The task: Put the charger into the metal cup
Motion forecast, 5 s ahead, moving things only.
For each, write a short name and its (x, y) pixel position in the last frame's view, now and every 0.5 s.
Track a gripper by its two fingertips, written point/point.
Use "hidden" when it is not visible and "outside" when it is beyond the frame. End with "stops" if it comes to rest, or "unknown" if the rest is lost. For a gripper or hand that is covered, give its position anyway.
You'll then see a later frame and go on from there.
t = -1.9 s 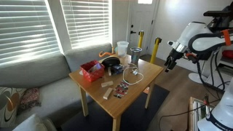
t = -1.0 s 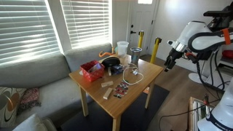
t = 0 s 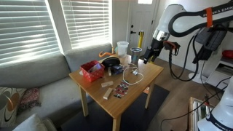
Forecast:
white charger with cable: (133, 74) (133, 74) (133, 74) (133, 74) (133, 74) (133, 74) (132, 74) (131, 74) (132, 71) (134, 63) (133, 58)
gripper: (152, 61)/(145, 63) (151, 63)/(144, 64) (148, 68)/(139, 68) (144, 71)/(135, 69) (141, 71)/(133, 70) (138, 72)/(133, 72) (138, 73)/(133, 73) (137, 69)/(133, 69) (138, 61)/(133, 61) (140, 51)/(135, 51) (141, 45)/(137, 44)

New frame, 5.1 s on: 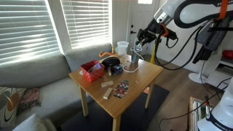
white charger with cable: (133, 57) (135, 45) (133, 34) (133, 31) (139, 26) (144, 26) (144, 25) (142, 24) (141, 25) (137, 23) (134, 25)
gripper: (141, 46)/(137, 44) (139, 32)/(135, 30) (142, 12)/(139, 9) (143, 8)/(139, 5) outside outside outside outside outside outside outside

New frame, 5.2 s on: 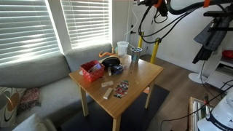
white charger with cable: (132, 26) (133, 34) (135, 41) (137, 47) (136, 49) (134, 50) stops
gripper: (138, 4)/outside (142, 20)/(138, 16) (147, 29)/(143, 27) (146, 40)/(142, 37) (141, 45)/(138, 43) (138, 44)/(134, 41) (138, 44)/(134, 41) (138, 48)/(134, 45) (137, 51)/(134, 48) (138, 51)/(133, 48) (140, 50)/(132, 45)

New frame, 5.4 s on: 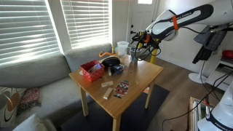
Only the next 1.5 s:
gripper: (139, 49)/(131, 44) (139, 44)/(131, 39) (152, 50)/(143, 46) unknown

